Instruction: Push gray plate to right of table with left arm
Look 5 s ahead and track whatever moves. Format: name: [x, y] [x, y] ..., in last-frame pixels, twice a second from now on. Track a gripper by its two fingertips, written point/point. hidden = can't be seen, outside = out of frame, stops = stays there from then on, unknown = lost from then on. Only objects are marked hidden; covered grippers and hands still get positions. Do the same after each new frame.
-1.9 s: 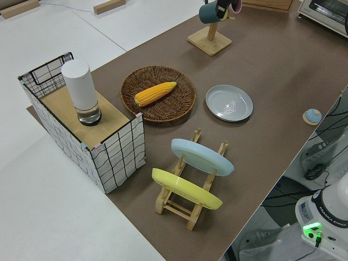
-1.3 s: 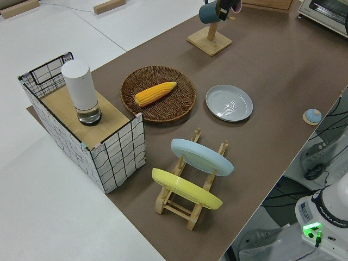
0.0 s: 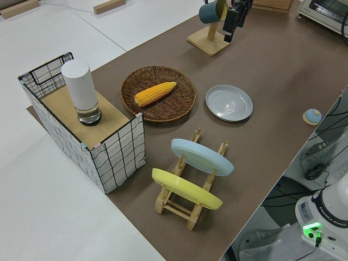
gray plate: [229, 103] [229, 103] [229, 103] [229, 103] [229, 103] [229, 103] [229, 103] [229, 103] [231, 102] [238, 99] [244, 96]
black robot gripper: [227, 41]/[240, 26] [227, 63]/[239, 47] [226, 85]/[240, 70] [225, 102]/[239, 86] [223, 117]/[237, 101] [222, 122]/[236, 106] [221, 124]/[234, 108] [221, 124]/[231, 111] [224, 121]/[227, 116] [230, 116]/[233, 112] [237, 111]/[240, 108]

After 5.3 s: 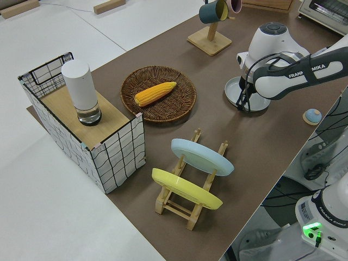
gray plate: [247, 94] [260, 89] [273, 84] [280, 81] [284, 75] [287, 69] [288, 67] stops
black robot gripper: [240, 109]/[243, 105] [256, 104]/[258, 100] [271, 99]/[273, 95] [277, 97]/[279, 93] [282, 91]/[285, 87] [286, 84]/[288, 81] [287, 82]/[289, 78] [288, 80]/[291, 75] [289, 79]/[295, 71] [291, 78]/[298, 67] [272, 75]/[279, 62]

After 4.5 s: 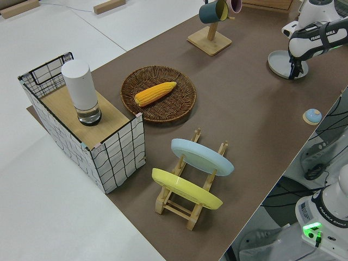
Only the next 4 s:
black robot gripper: [291, 78]/[299, 67] [270, 75]/[278, 62] [250, 71]/[257, 57] [237, 62]/[246, 47] [230, 50]/[242, 34] [225, 42]/[240, 27] [223, 39]/[239, 25] stops

